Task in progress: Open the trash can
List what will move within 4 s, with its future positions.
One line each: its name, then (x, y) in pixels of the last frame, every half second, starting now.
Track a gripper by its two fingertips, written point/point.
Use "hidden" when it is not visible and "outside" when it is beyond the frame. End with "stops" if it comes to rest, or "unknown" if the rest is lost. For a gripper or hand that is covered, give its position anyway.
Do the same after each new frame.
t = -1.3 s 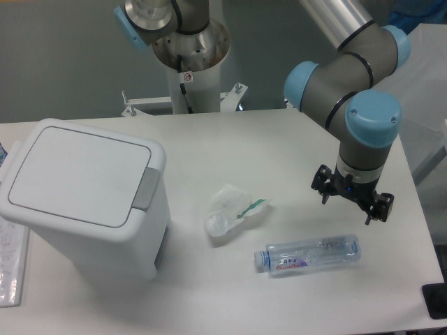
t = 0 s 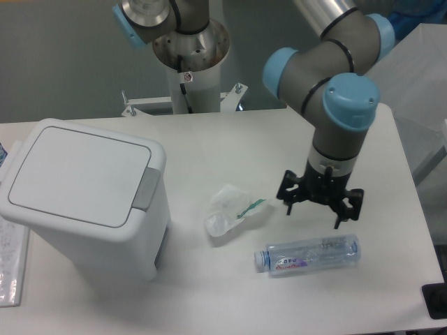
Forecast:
white trash can lid: (80, 176) (80, 176) (80, 176) (80, 176) (80, 176) (80, 176) (68, 168) (24, 138) (20, 136)
gripper: (334, 225)/(290, 214) (295, 230)/(244, 221) (234, 217)/(179, 205) (210, 210)/(157, 197) (207, 210)/(156, 197) (206, 210)/(155, 197) (206, 210)/(155, 197) (206, 210)/(155, 197) (224, 209)/(170, 197)

